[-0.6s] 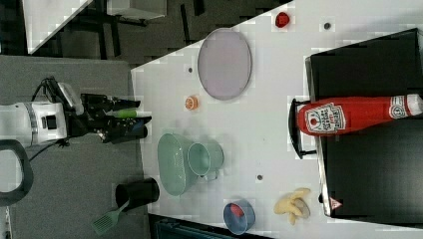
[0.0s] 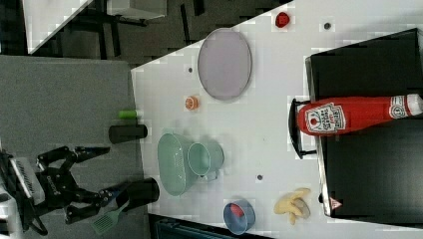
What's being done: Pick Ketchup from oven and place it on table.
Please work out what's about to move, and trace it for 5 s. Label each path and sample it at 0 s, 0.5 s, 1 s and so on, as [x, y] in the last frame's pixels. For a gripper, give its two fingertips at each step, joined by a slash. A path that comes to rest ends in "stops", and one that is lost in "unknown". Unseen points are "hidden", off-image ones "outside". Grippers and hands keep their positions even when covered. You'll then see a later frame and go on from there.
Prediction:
red ketchup bottle: [356, 116] [356, 116] [356, 116] [356, 116] [348, 112] [347, 111] [278, 107] [208, 103] [154, 102] [185, 118] [218, 130]
black robot gripper: [110, 150]/[130, 184] [184, 135]/[200, 173] [258, 120]/[269, 163] [333, 106]/[339, 153] [327, 99]/[334, 137] [326, 96]/[331, 131] [258, 95]/[267, 127] [189, 93]/[204, 123] [138, 95]/[156, 122] [172, 112]/[188, 134] [207, 126]/[221, 143]

